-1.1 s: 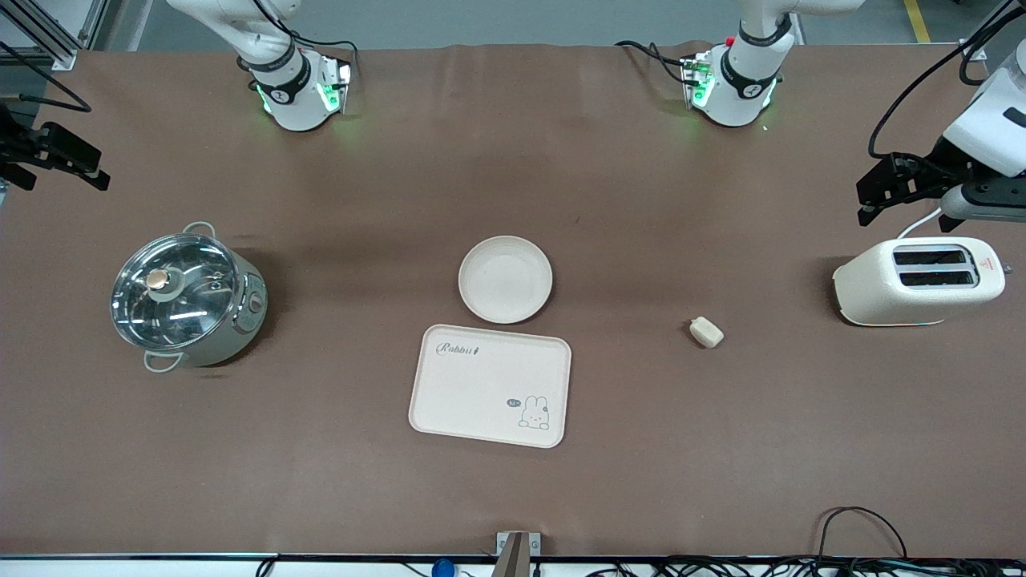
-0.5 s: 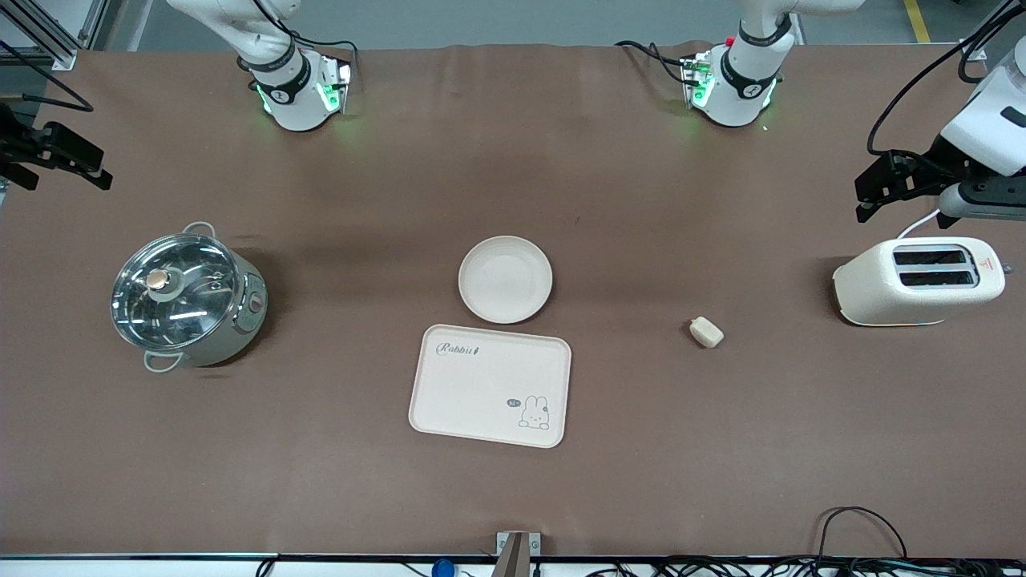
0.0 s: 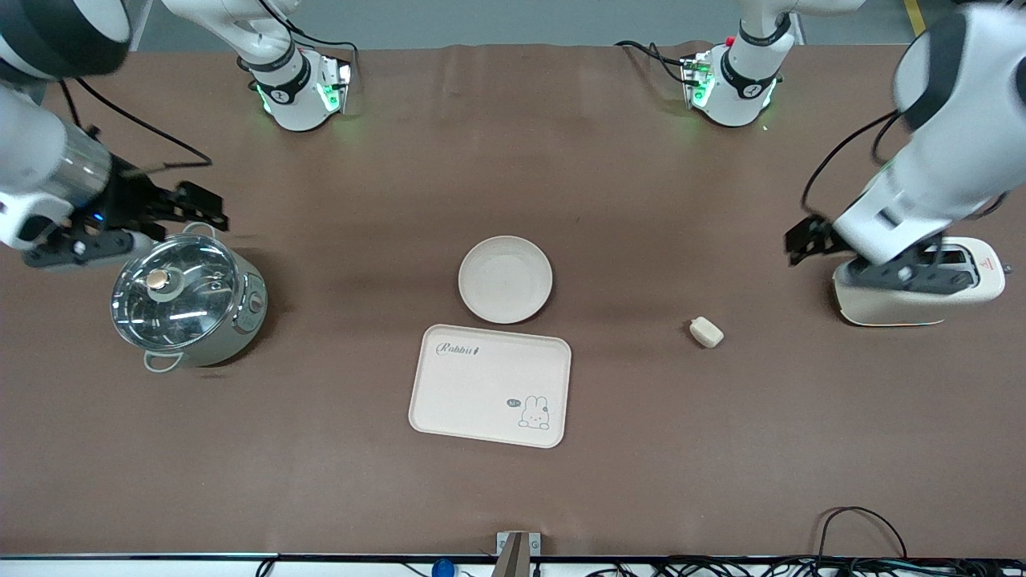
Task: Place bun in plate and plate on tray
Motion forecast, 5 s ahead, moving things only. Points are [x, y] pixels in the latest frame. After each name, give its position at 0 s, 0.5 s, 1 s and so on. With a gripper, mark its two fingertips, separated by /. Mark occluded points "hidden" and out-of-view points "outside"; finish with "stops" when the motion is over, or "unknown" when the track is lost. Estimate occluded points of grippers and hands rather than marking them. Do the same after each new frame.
small white bun: [705, 332] [705, 332] [705, 332] [705, 332] hidden hidden hidden [513, 295] [517, 298] [521, 302] [521, 315]
round cream plate: [505, 279] [505, 279] [505, 279] [505, 279] [505, 279] [505, 279] [505, 279] [505, 279] [510, 282] [517, 286] [517, 299]
robot's left gripper: [794, 260]/[858, 266] [687, 336]/[734, 340] [681, 335]/[722, 338] [700, 335]/[716, 337] [667, 331]/[672, 331] [540, 287]/[545, 286] [502, 295]/[522, 289] [531, 312]/[573, 304] [704, 339]/[758, 339] [803, 293]/[865, 294] [859, 222]/[929, 220]
robot's right gripper: [166, 235]/[224, 225] [284, 281]/[334, 274] [344, 291]/[389, 288] [394, 268]/[436, 271] [416, 258]/[456, 264] [424, 263]/[462, 269] [444, 265]/[473, 270] [460, 268]/[467, 269] [463, 270]/[464, 270] [468, 273]/[469, 273] [473, 287]/[475, 288]

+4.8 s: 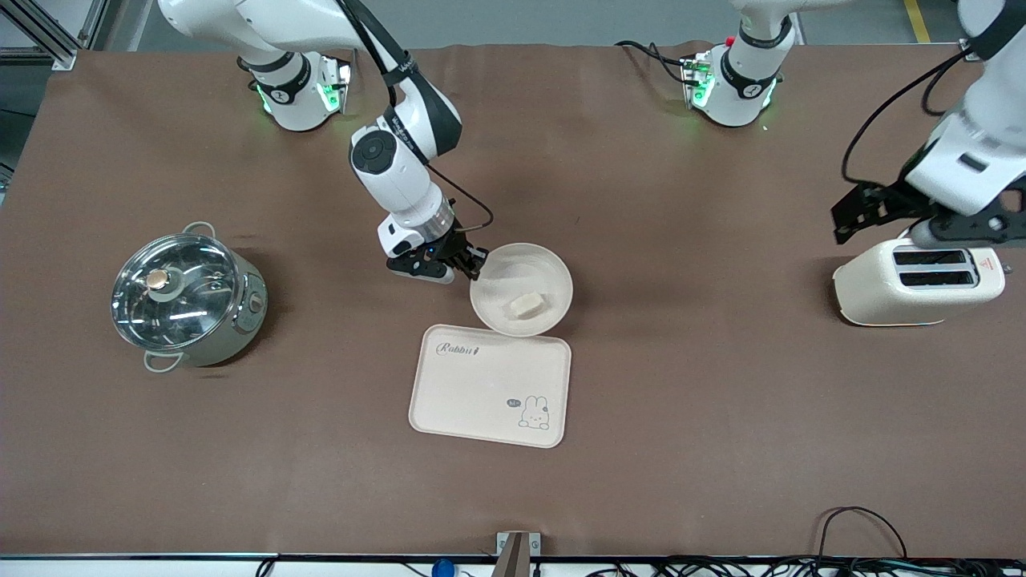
small white bun: [524, 305] [514, 334] [505, 364] [501, 383] [502, 391] [500, 395] stops
round cream plate: [521, 288] [509, 319] [497, 349] [491, 370] [490, 377] stops
robot's left gripper: [840, 239]/[909, 237] [843, 212]/[913, 212] [876, 218]/[947, 217] [874, 217]/[947, 217] [873, 220]/[943, 220] [877, 220]/[948, 219] [875, 217]/[945, 216] [872, 213]/[942, 213] [874, 210]/[945, 209] stops
robot's right gripper: [474, 276]/[476, 277] [444, 335]/[446, 336] [447, 355]/[448, 355] [440, 363]/[442, 363] [443, 370]/[445, 370] [445, 371]/[446, 371] [440, 372]/[455, 375] [422, 361]/[459, 370] [358, 351]/[402, 355] [249, 297]/[303, 299] [127, 236]/[188, 236]

